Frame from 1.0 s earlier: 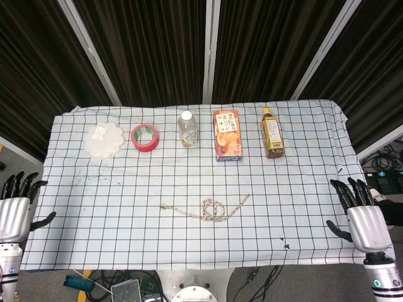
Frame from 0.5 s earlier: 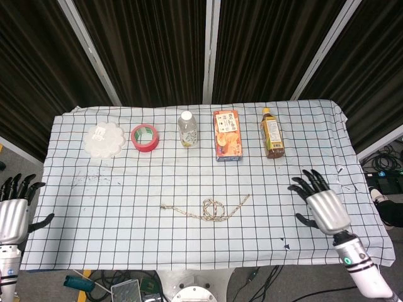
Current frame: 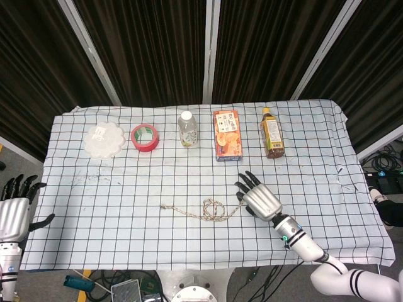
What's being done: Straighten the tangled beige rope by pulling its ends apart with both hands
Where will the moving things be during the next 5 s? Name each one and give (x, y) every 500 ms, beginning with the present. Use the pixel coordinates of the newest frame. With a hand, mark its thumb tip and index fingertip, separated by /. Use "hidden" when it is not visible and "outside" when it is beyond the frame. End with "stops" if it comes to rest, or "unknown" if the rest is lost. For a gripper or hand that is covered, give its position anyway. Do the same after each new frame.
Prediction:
left robot hand: (54, 215)/(46, 184) (56, 214)/(49, 184) (55, 214)/(48, 184) (55, 214)/(47, 184) (56, 213)/(49, 183) (78, 209)/(75, 181) (137, 208)/(141, 192) (173, 221)/(175, 207) (185, 216)/(185, 206) (184, 215)/(182, 208) (185, 215)/(182, 208)
right robot hand: (246, 208)/(239, 198) (241, 209)/(234, 202) (239, 208)/(233, 202) (239, 207)/(234, 202) (239, 206)/(235, 202) (242, 203)/(238, 199) (246, 195)/(243, 191) (248, 196)/(245, 192) stops

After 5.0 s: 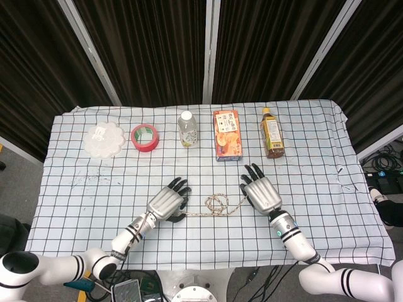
beige rope: (214, 207) (214, 207) (214, 207) (214, 206) (215, 203) (213, 189) (217, 194) (215, 198) (212, 199) stops
left robot hand: (185, 215)/(182, 208) (184, 215)/(181, 210) (184, 215)/(182, 211) (184, 214)/(181, 211) (181, 210)/(178, 207) (147, 191)/(144, 188) (128, 195)/(125, 193) (127, 201)/(123, 199) (126, 203)/(122, 201) (125, 205)/(123, 199) (125, 206)/(126, 184)
right robot hand: (247, 198)/(245, 194) (247, 198)/(245, 194) (247, 198)/(245, 194) (247, 198)/(245, 194) (253, 193)/(250, 189) (278, 185)/(276, 181) (307, 187)/(305, 184) (306, 193)/(305, 189) (302, 194)/(300, 191) (300, 197)/(298, 188) (304, 202)/(301, 170)

